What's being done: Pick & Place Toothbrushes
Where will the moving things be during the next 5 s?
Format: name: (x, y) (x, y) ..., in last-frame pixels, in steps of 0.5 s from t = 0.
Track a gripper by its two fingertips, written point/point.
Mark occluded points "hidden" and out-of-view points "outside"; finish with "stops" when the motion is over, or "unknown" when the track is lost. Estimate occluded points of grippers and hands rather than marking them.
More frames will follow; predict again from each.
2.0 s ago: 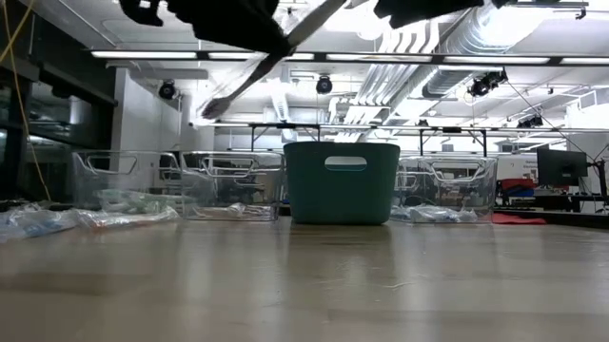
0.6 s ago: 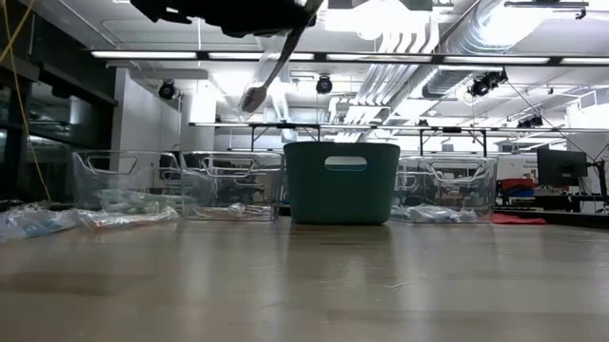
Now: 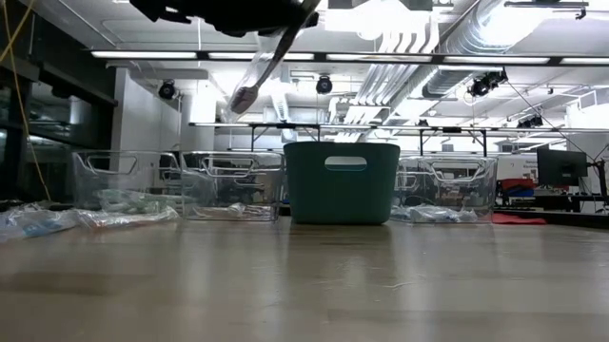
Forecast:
wrapped purple toothbrush: (291, 34) (303, 24) (323, 63) (343, 101) hidden hidden hidden hidden hidden hidden hidden
robot's left gripper: (313, 22)/(303, 21) (291, 37)/(272, 36) (271, 61)/(256, 65) (258, 96)/(244, 103) (227, 105)/(215, 114) (212, 111)/(200, 119) (205, 125)/(191, 133) (161, 170)/(161, 167) (141, 212)/(147, 215) (128, 229)/(133, 233) (141, 232)/(141, 232)
robot's right gripper: outside outside (329, 32)/(331, 33) (347, 76)/(348, 76) (345, 107)/(355, 105) (337, 113)/(358, 110) (343, 109)/(364, 107) (339, 84)/(363, 89) (341, 67)/(367, 73) (338, 88)/(364, 91) (337, 88)/(364, 91)

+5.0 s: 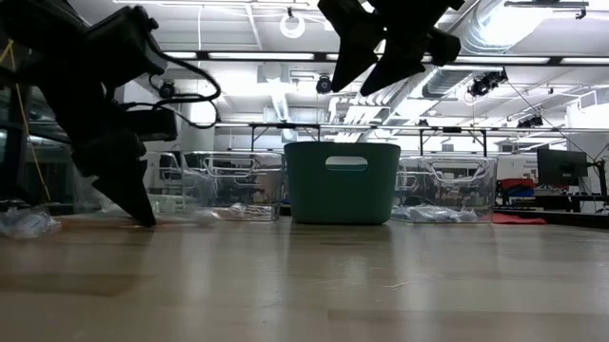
wrapped orange toothbrush: (135, 220) (200, 154) (224, 79) (230, 108) (231, 146) (233, 177) (232, 195) (233, 204) stops
robot's left gripper: (141, 232)/(141, 232) (216, 153)/(215, 153) (230, 80)/(230, 81) (230, 106)/(229, 107) (227, 146)/(226, 146) (235, 167)/(230, 169) (244, 153)/(228, 162) (192, 110)/(177, 114) (95, 121)/(68, 120) (54, 183)/(18, 184) (27, 230)/outside
robot's right gripper: (337, 88)/(364, 91) (334, 75)/(361, 82) (333, 72)/(360, 79) (333, 71)/(359, 79) (331, 72)/(358, 80) (332, 75)/(358, 81) (332, 75)/(358, 81) (335, 73)/(361, 79) (332, 70)/(359, 78) stops

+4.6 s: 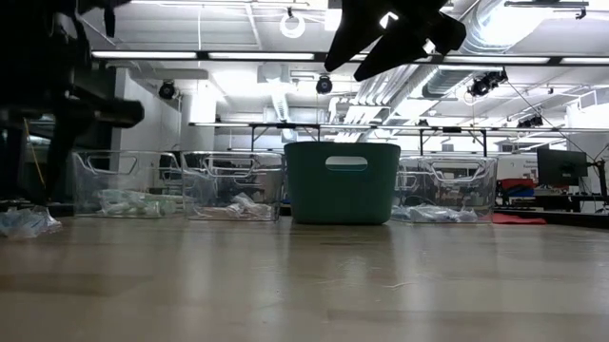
wrapped blue toothbrush: (27, 223) (30, 224) (34, 225) (179, 98) (246, 8) (253, 4) (261, 7) (269, 11) (299, 22) (395, 65) (418, 115)
robot's left gripper: (49, 194)/(13, 195) (25, 233)/outside (14, 229)/(12, 229) (177, 108)/(176, 109) outside outside outside outside outside (250, 39)/(244, 57) (245, 63)/(236, 80)
robot's right gripper: (331, 68)/(358, 76) (331, 68)/(358, 77) (331, 68)/(358, 77) (335, 58)/(360, 68) outside/(338, 10) outside outside/(259, 9) outside (293, 20)/(294, 22) (405, 82)/(407, 83) (428, 124)/(430, 124)

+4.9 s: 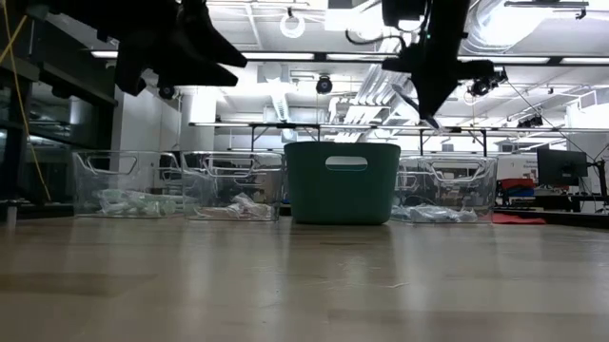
wrapped blue toothbrush: (417, 107) (422, 143) (428, 179) (430, 202) stops
robot's left gripper: (245, 63)/(236, 81) (244, 66)/(233, 81) (240, 75)/(227, 91) (234, 86)/(220, 102) (200, 110)/(165, 121) (78, 123)/outside (1, 189)/outside outside outside outside (115, 97)/(115, 97)
robot's right gripper: (425, 118)/(427, 118) (429, 156)/(431, 156) (428, 160)/(438, 160) (428, 127)/(442, 129) (424, 73)/(436, 78) (422, 44)/(433, 53) (412, 51)/(424, 60) (410, 49)/(422, 59) (409, 48)/(421, 58) (406, 45)/(418, 57) (402, 42)/(414, 54)

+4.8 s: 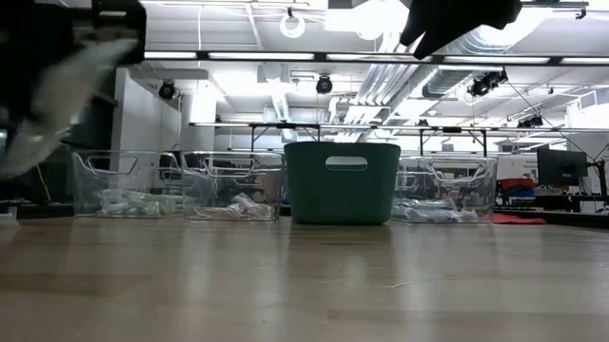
wrapped green toothbrush: (59, 106) (88, 114) (116, 121) (138, 136) (131, 187) (128, 199) stops
robot's left gripper: (49, 118)/(48, 118) (160, 68)/(160, 68) (152, 97)/(152, 97) (145, 128)/(145, 128) (144, 137)/(147, 139) (150, 134)/(159, 138) (138, 131)/(126, 121) (78, 124)/(42, 109) outside outside outside
robot's right gripper: (406, 45)/(418, 56) (398, 39)/(410, 51) (394, 35)/(405, 48) (386, 27)/(398, 41) (387, 27)/(398, 41) (390, 26)/(400, 41) (397, 16)/(407, 32) stops

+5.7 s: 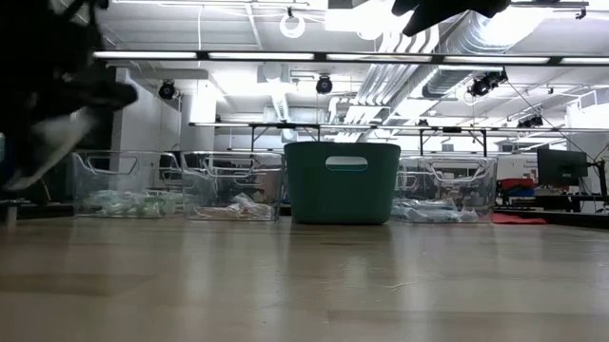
wrapped green toothbrush: (50, 148) (158, 93) (168, 98) (159, 133) (141, 184) (133, 199) stops
robot's left gripper: (41, 176)/(38, 176) (150, 107)/(150, 107) (163, 109)/(163, 109) (154, 133)/(155, 133) (148, 147)/(154, 149) (157, 129)/(162, 132) (157, 129)/(157, 128) (133, 102)/(117, 92) (72, 110)/(29, 96) outside outside
robot's right gripper: (397, 16)/(407, 32) (397, 15)/(407, 32) (397, 15)/(406, 32) (397, 15)/(407, 32) (396, 15)/(406, 32) (400, 25)/(409, 33) (391, 21)/(391, 42) (391, 55)/(391, 72) (389, 50)/(389, 67) stops

